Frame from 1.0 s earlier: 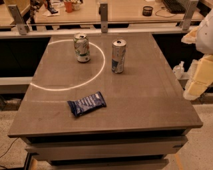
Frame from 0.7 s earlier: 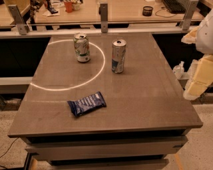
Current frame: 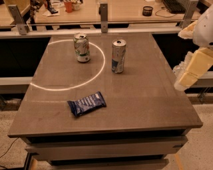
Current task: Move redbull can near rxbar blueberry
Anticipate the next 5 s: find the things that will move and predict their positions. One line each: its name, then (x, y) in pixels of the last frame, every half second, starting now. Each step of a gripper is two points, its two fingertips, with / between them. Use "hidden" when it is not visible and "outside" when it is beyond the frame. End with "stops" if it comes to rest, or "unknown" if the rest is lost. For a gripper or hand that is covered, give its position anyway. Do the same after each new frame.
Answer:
robot gripper: (177, 87)/(179, 35) (166, 82)/(178, 40) (156, 79)/(173, 42) (147, 77)/(166, 43) (141, 76)/(161, 44) (139, 75)/(160, 44) (136, 75)/(156, 45) (131, 74)/(152, 47) (125, 74)/(146, 48) (119, 73)/(139, 48) (113, 71)/(132, 46)

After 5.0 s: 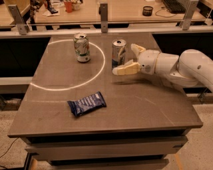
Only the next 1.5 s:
robot gripper: (113, 71)/(132, 46) (109, 67)/(128, 46) (107, 60)/(122, 47) (109, 56)/(120, 46)

